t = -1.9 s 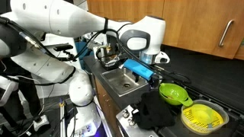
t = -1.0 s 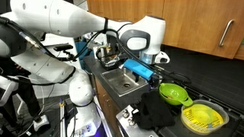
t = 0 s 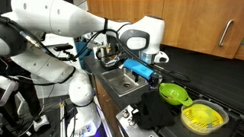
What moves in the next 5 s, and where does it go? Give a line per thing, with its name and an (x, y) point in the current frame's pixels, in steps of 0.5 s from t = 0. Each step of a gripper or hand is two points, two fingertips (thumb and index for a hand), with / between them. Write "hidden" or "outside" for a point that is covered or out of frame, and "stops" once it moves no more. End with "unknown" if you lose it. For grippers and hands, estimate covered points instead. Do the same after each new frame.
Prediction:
hand on the left: (8, 56)/(10, 59) outside outside outside outside outside outside outside outside (9, 49)/(11, 52) (8, 50)/(10, 53)
gripper: (149, 89)/(137, 82) (142, 80)/(130, 77) (139, 67)/(127, 68) (139, 60)/(128, 62) (141, 63)/(130, 65) (141, 63)/(130, 65) (140, 68)/(129, 68) (135, 61)/(125, 63) (129, 57)/(119, 60) (125, 59)/(116, 61) (126, 61)/(116, 62)

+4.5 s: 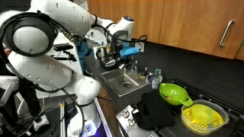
white VR controller: hidden hidden hidden hidden (6, 59) (6, 57) (5, 54) (3, 49) (4, 44) (8, 45) (6, 39)
hand on the left: (9, 49)/(11, 52) (7, 50)/(10, 53) (6, 52)/(8, 55) (5, 54)/(8, 57) (6, 57)/(10, 62) (6, 56)/(10, 61) (6, 54)/(10, 58) (4, 49)/(9, 52) (6, 44)/(11, 46) (10, 45)/(12, 47) (8, 39)/(13, 42)
gripper: (125, 59)/(116, 61) (126, 61)/(116, 62) (126, 60)/(117, 61) (132, 51)/(122, 52) (132, 53)/(122, 52) (129, 56)/(120, 53) (139, 58)/(129, 57) (144, 62)/(134, 61) (131, 63)/(121, 63) (124, 66)/(114, 67) (126, 65)/(117, 68)

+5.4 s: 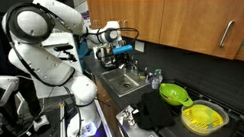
white VR controller: hidden (3, 51) (5, 51) (6, 51) hidden hidden (5, 51) (7, 48) (3, 56) (0, 62) (0, 61)
hand on the left: outside (5, 51)/(9, 53) (6, 51)/(11, 54) (7, 52)/(13, 55) outside outside (7, 51)/(13, 53) (8, 47)/(14, 48) (4, 55)/(9, 56) (1, 61)/(5, 62) (0, 60)/(3, 62)
gripper: (126, 65)/(117, 68) (127, 62)/(118, 66) (121, 56)/(114, 59) (118, 58)/(114, 60) (118, 58)/(114, 59) (116, 58)/(114, 59) (117, 59)/(117, 59) (116, 55)/(119, 52) (115, 51)/(118, 49) (118, 52)/(123, 51) (122, 54)/(126, 55)

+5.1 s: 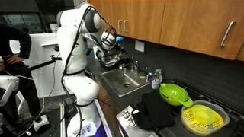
white VR controller: (0, 61) hidden (0, 62) (2, 61) (6, 61) (12, 61) (18, 62) (21, 63) (18, 63) (14, 64) (10, 65)
hand on the left: (0, 60)/(3, 61) outside (0, 61)/(4, 63) (4, 61)/(10, 62) (8, 60)/(16, 61) (13, 61)/(20, 62) (18, 62)/(25, 63) (21, 62)/(28, 64) (18, 63)/(25, 64) (13, 64)/(20, 65) (10, 65)/(17, 67)
hand on the right: (5, 57)/(6, 61) (4, 57)/(5, 61) (5, 57)/(6, 61) (7, 57)/(8, 61) (9, 57)/(9, 61) (17, 66)/(18, 70) (26, 75)/(27, 79) (32, 82)/(35, 86) stops
gripper: (123, 53)/(127, 54) (124, 53)/(127, 55) (124, 54)/(127, 57) (123, 59)/(127, 61) (124, 57)/(128, 58) (126, 56)/(130, 58) (131, 54)/(135, 55) (130, 55)/(135, 55) (130, 56)/(134, 57) stops

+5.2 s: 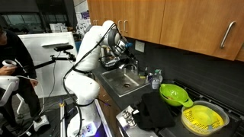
white VR controller: (9, 66) (12, 65) (14, 64) (16, 64) (18, 64) (18, 64) (17, 64) (17, 65) (15, 67) (13, 69) (11, 70)
hand on the left: (9, 66)/(16, 67) (12, 65)/(19, 67) (14, 65)/(21, 66) (16, 64)/(24, 66) (18, 64)/(26, 65) (18, 64)/(25, 66) (17, 64)/(25, 66) (17, 65)/(24, 66) (15, 67)/(22, 68) (13, 69)/(20, 71) (10, 71)/(18, 72)

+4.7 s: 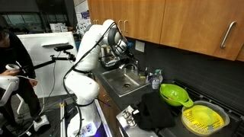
white VR controller: (12, 70) (10, 71) (9, 72) (8, 73) (7, 73) (6, 74) (6, 75) (5, 75) (5, 75) (7, 73) (7, 73)
hand on the left: (12, 70)/(19, 71) (9, 71)/(17, 73) (8, 72)/(15, 74) (7, 73)/(15, 75) (7, 74)/(14, 76) (6, 75)/(13, 77) (5, 75)/(12, 77) (4, 76)/(11, 78) (5, 75)/(11, 77) (6, 74)/(13, 76) (6, 73)/(13, 75)
gripper: (133, 58)/(134, 58) (133, 58)/(134, 58) (133, 58)/(134, 58) (133, 58)/(135, 58) (133, 58)/(135, 58) (134, 58)/(135, 58) (134, 58)/(135, 58) (134, 58)/(135, 58) (134, 57)/(135, 58) (138, 57)/(140, 57) (140, 58)/(143, 59)

